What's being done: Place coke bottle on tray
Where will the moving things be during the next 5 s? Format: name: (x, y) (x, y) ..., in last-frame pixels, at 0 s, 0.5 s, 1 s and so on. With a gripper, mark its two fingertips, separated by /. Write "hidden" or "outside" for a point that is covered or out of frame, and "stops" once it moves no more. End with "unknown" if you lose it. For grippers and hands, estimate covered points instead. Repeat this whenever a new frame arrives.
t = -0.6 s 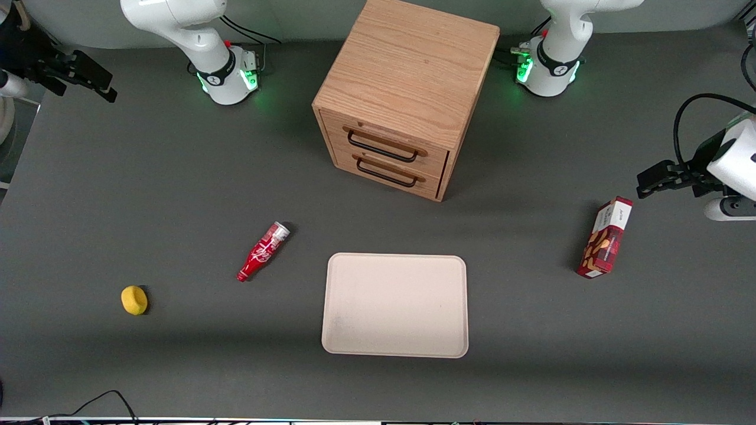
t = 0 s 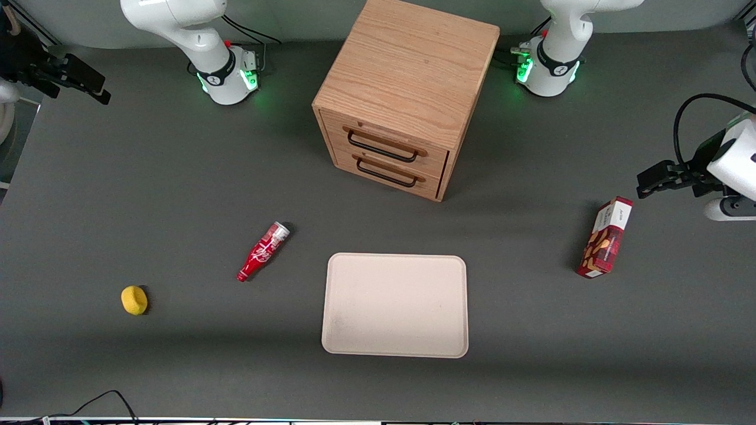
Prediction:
red coke bottle: (263, 250) (263, 250) (263, 250) (263, 250) (263, 250) (263, 250) (264, 249) (266, 247) (247, 234) (270, 236) (307, 256)
gripper: (60, 95)/(107, 101) (65, 94)/(111, 99) (103, 118)/(147, 126) (173, 192)/(208, 209) (233, 227)/(259, 246) (250, 239)/(273, 257) (258, 244)/(275, 258) (266, 246)/(279, 255) (240, 228)/(259, 237) (258, 224)/(281, 227) (311, 267)/(331, 270)

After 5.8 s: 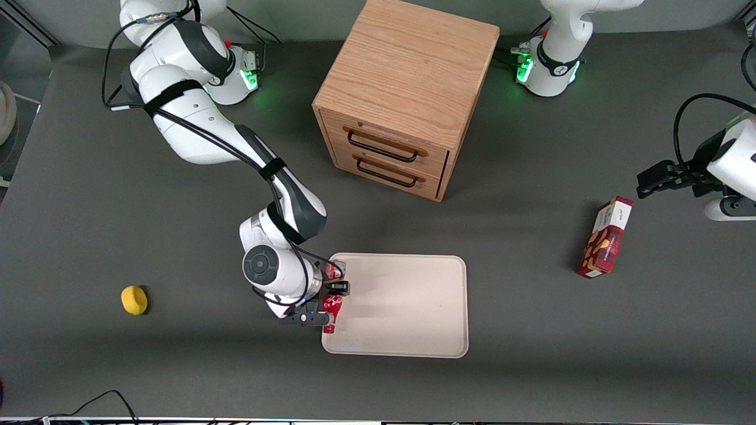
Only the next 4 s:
gripper: (327, 293)/(344, 293) (328, 295)/(346, 295) (322, 296)/(353, 294) (322, 296)/(353, 294) (322, 299)/(353, 298) (321, 302)/(353, 300) (294, 290)/(330, 289) (168, 223)/(214, 229) (61, 134)/(108, 149)

